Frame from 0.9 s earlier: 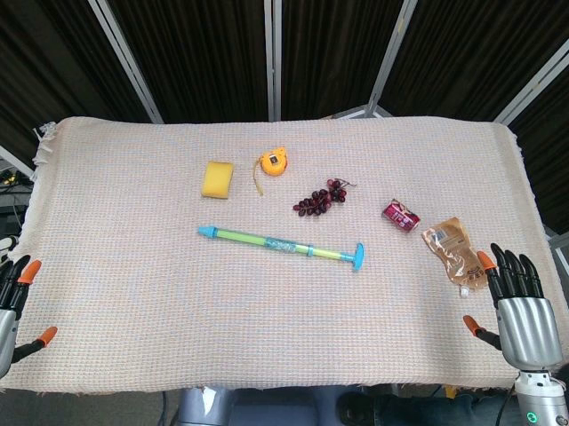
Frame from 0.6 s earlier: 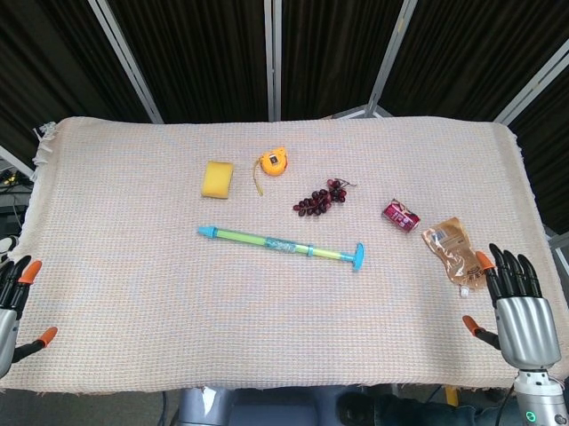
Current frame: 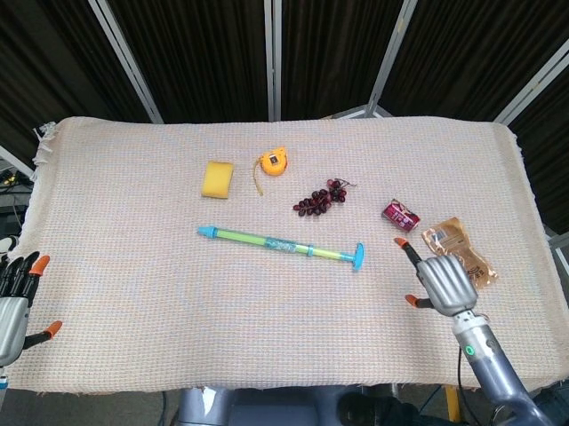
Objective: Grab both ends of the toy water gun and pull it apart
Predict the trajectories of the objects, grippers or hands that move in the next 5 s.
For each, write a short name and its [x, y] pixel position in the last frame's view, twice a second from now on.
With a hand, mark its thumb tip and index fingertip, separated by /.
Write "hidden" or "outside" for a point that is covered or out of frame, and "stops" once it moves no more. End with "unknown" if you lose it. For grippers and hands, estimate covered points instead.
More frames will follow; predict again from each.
left robot hand: [60, 322]/[48, 256] [65, 320]/[56, 256] [67, 319]/[59, 255] [67, 319]/[59, 255] [80, 311]/[75, 252] [140, 274]/[149, 233] [193, 259]/[203, 231] [211, 255]/[218, 233] [218, 255]/[223, 238] [217, 251]/[220, 236] [191, 248]/[192, 235]
right robot hand: [407, 296]/[396, 240] [358, 271]/[349, 241] [340, 266]/[335, 244] [341, 265]/[337, 248] [340, 263]/[338, 250] [339, 263]/[336, 252] [337, 263]/[335, 251] [337, 263]/[334, 252] [338, 261]/[336, 251] [342, 258]/[340, 248] [361, 252]/[360, 242]

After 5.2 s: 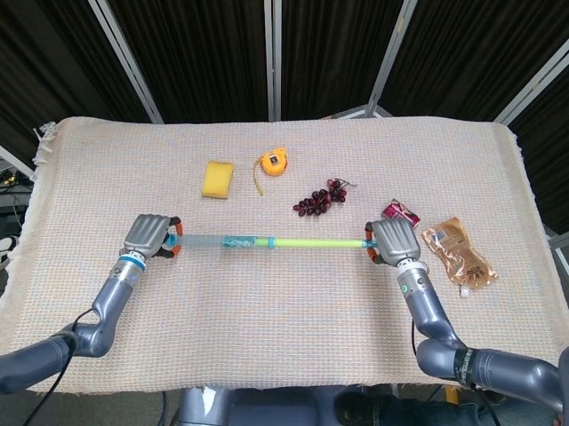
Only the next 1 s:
left robot hand: [180, 247]/[180, 234] [161, 245]/[162, 233] [155, 250]/[158, 218]
right robot hand: [369, 249]/[369, 240] [382, 247]/[381, 236] [390, 254]/[385, 218]

